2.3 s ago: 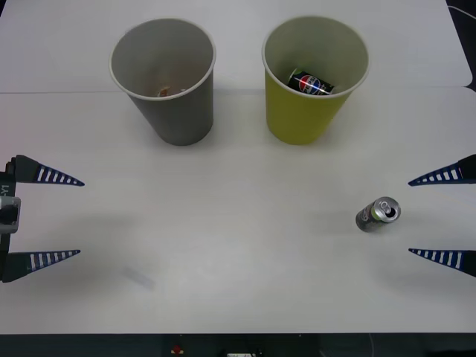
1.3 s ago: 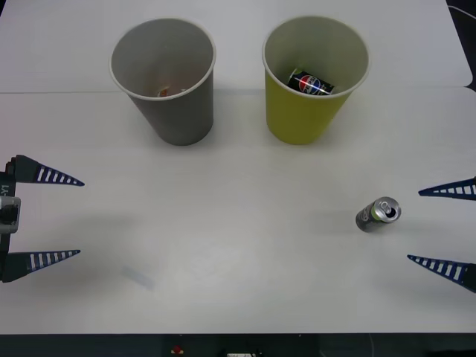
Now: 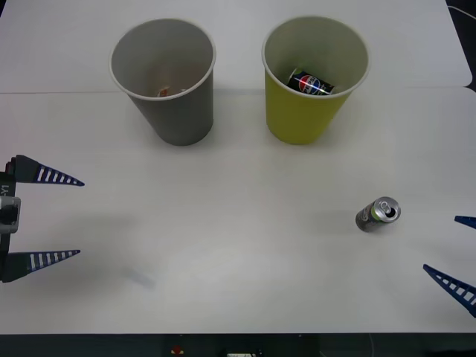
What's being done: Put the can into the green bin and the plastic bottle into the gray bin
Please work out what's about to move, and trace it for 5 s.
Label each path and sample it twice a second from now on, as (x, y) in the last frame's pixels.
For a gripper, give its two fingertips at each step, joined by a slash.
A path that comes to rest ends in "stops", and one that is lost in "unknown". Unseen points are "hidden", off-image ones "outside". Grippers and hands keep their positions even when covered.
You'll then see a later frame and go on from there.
black soda can: (378, 214) (378, 214) (378, 214) (378, 214) (377, 215) (376, 215) (376, 216) (377, 216) (383, 213) (393, 204) (400, 190)
robot's right gripper: (430, 266)/(458, 221) (427, 267)/(457, 229) (403, 259)/(431, 223) (382, 249)/(410, 215) (362, 236)/(391, 205) (347, 226)/(377, 197) (358, 215)/(366, 207) (362, 211)/(364, 208) (367, 208)/(369, 205) (376, 202)/(378, 199) (381, 189)/(382, 186)

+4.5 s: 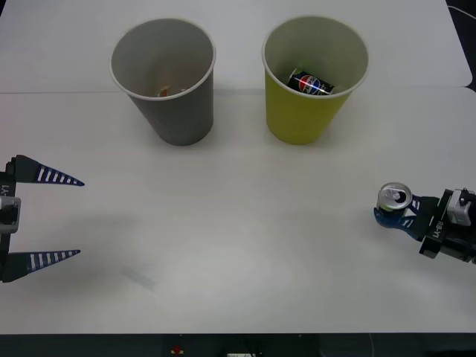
black soda can: (393, 205) (400, 191) (404, 166) (414, 141) (411, 103) (390, 70) (362, 47) (339, 35) (331, 48) (329, 72) (329, 82)
robot's right gripper: (375, 203)/(377, 199) (381, 190)/(382, 187) (382, 165)/(384, 163) (395, 143)/(396, 141) (392, 105)/(394, 103) (370, 71)/(372, 68) (345, 54)/(348, 52) (323, 38)/(325, 36) (314, 38)/(324, 30) (308, 43)/(341, 13) (334, 54)/(362, 22)

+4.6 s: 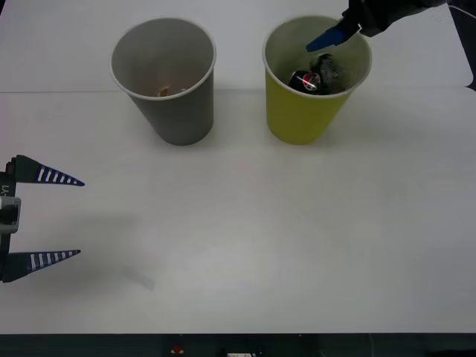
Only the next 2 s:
black soda can: (329, 77) (329, 83) (329, 89) (329, 93) (329, 93)
robot's right gripper: (311, 43)/(343, 14) (342, 60)/(367, 25) (377, 94)/(393, 48) (401, 148)/(410, 91) (411, 205)/(411, 142)

